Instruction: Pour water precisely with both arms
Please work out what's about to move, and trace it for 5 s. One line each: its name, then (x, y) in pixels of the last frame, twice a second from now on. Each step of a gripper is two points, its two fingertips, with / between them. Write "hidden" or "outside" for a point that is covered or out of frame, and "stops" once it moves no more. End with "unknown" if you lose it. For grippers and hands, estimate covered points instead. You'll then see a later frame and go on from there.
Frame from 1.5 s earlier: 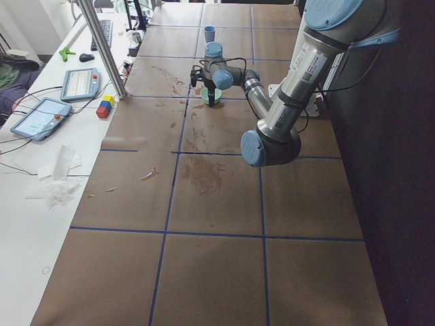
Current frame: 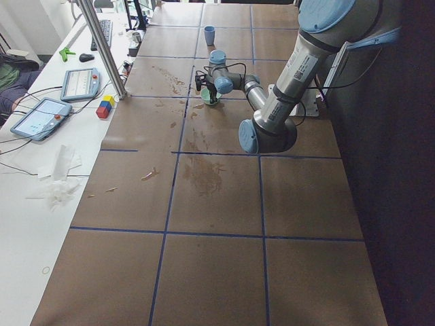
light green bowl: (211, 96) (203, 95) (196, 95) hidden hidden hidden hidden hidden hidden hidden hidden
robot's left gripper: (212, 104)/(212, 102) (211, 101)/(211, 101) (200, 100)/(200, 100) (187, 116)/(187, 116) (180, 141)/(180, 141) (185, 165)/(185, 164) (188, 184)/(188, 183) (195, 193)/(195, 192) (200, 193)/(200, 192) (201, 192)/(202, 189) (201, 190)/(204, 177)

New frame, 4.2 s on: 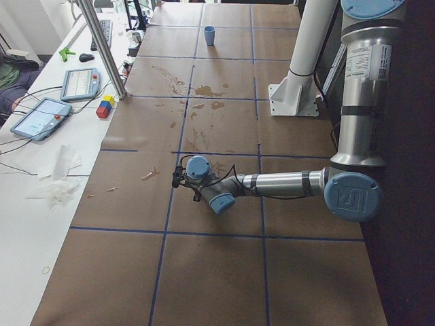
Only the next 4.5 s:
robot's left gripper: (201, 192)/(201, 191) (201, 192)/(202, 186) (200, 191)/(205, 173) (190, 195)/(196, 176) (182, 207)/(192, 187) (186, 227)/(194, 202) (194, 235)/(200, 209) (198, 243)/(205, 218) stops

